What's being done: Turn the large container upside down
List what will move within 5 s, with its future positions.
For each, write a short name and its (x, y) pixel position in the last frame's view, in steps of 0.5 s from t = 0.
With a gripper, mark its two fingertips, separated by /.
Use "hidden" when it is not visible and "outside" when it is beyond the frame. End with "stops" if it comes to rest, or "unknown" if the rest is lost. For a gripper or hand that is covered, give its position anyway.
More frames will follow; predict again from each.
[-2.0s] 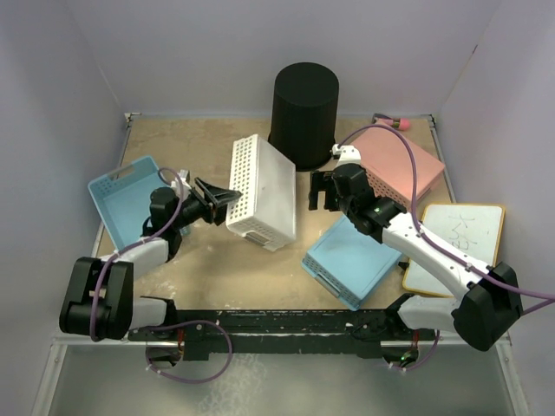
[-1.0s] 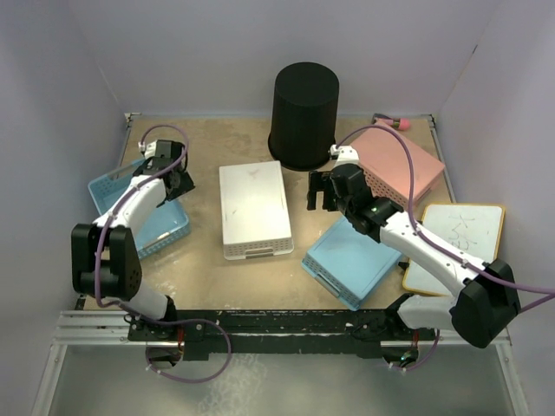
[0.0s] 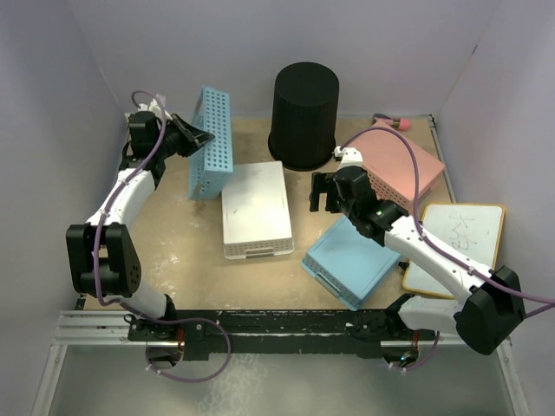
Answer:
light blue perforated basket: (210, 144) (206, 157) (189, 161) (172, 164) (166, 166) (165, 168) (185, 145) (192, 126) (184, 130) (177, 141) (187, 153)
robot's left gripper: (211, 136)/(212, 135) (199, 144)/(199, 143) (167, 158)/(169, 153) (157, 159)/(159, 155) (148, 168)/(155, 156) (145, 168)/(150, 160) (173, 140)/(173, 139) (183, 115)/(183, 114) (164, 130)/(164, 129) (154, 142)/(154, 140) (163, 189)/(167, 178)

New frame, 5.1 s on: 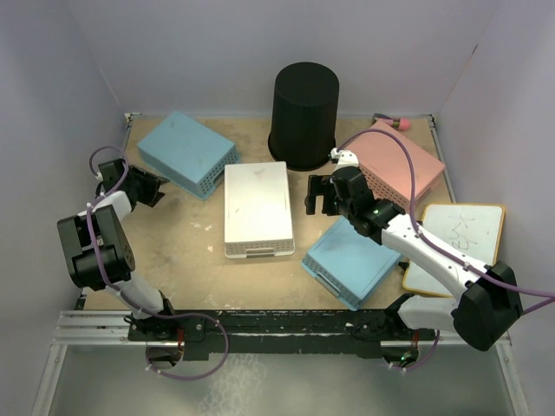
robot's left gripper: (163, 192)/(167, 181) (162, 180)/(176, 171) (179, 184)/(196, 178) (175, 178)/(192, 172) (158, 177)/(176, 167) (156, 177)/(174, 167) (157, 175)/(178, 163) (158, 174)/(180, 163) stops
robot's right gripper: (306, 200)/(336, 198) (309, 197)/(339, 194) (336, 182)/(364, 188) (342, 178)/(370, 185) (345, 181)/(374, 189) stops

